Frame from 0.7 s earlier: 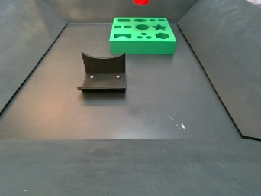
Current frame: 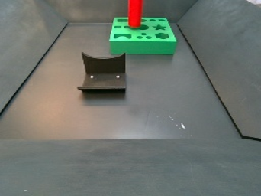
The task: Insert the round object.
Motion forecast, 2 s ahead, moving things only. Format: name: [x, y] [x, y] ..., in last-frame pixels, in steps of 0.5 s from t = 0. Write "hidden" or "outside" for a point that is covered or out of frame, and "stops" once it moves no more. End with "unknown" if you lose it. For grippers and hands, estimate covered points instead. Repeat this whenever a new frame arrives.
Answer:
red cylinder: [135, 13] [139, 14] [143, 14] [144, 14] [146, 14]

